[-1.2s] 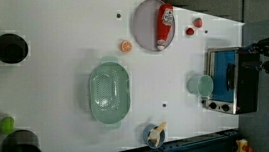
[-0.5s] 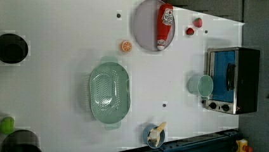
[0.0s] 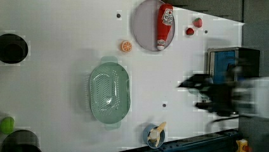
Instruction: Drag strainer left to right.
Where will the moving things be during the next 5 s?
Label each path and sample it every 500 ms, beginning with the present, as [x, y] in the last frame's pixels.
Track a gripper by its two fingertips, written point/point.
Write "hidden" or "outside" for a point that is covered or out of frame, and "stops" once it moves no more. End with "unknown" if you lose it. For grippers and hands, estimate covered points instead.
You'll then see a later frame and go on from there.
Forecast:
green oval strainer: [110, 93] [110, 93] [110, 93] [110, 93] [113, 89] [117, 89] [128, 88] [143, 86] [158, 83] [170, 82] [174, 82]
black robot gripper: [177, 87]/[195, 106] [155, 86]/[168, 105] [134, 84]/[142, 104] [112, 83]/[115, 103] [117, 77]/[119, 97] [120, 78]/[123, 98] [131, 78]/[133, 97] [146, 76]/[148, 94] [160, 73]/[162, 91] [172, 72]/[175, 89] [180, 73]/[186, 89]

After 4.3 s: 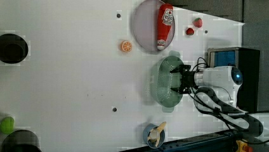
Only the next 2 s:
green oval strainer: [168, 81] [173, 82] [177, 82] [180, 82] [180, 82]
black robot gripper: [169, 72]/[171, 89] [177, 73]/[182, 89] [185, 74]/[194, 90] [190, 75]/[200, 90] outside

